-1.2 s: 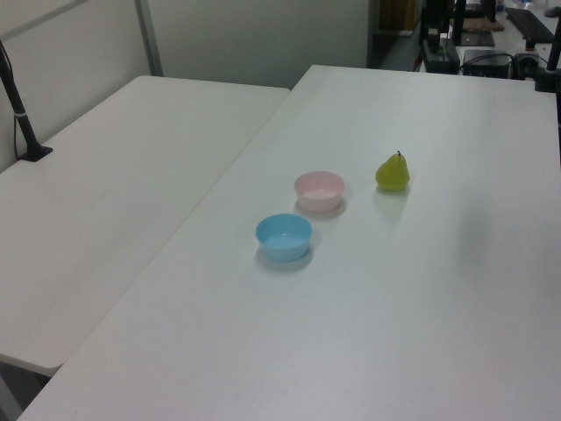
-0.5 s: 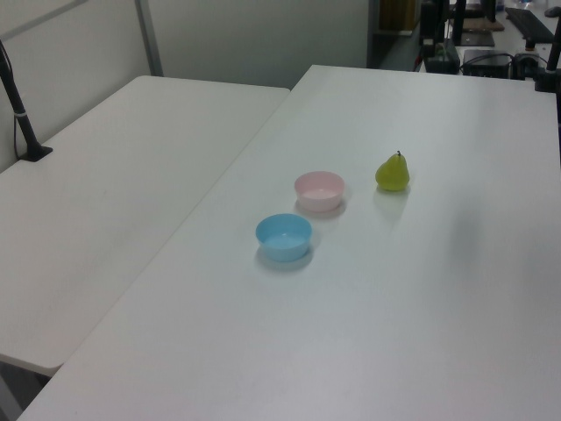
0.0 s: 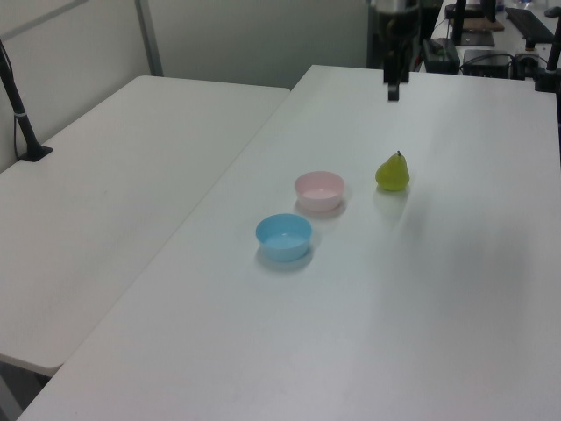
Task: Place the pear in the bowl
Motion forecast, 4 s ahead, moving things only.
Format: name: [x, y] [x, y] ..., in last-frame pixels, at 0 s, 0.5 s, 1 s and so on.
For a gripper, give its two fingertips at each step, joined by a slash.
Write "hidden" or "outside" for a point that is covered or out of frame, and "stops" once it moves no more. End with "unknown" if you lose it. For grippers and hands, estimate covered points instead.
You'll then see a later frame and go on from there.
green pear: [393, 174] [393, 174] [393, 174] [395, 168] [377, 153] [350, 168] [324, 183] [315, 187] [315, 187]
gripper: [402, 87]/[393, 103] [381, 137]/[375, 159] [389, 167]/[387, 189] [390, 168]/[390, 185] [372, 149]/[369, 164] [330, 158]/[319, 172] [326, 176]/[312, 192] [341, 132]/[324, 150] [408, 84]/[395, 99]

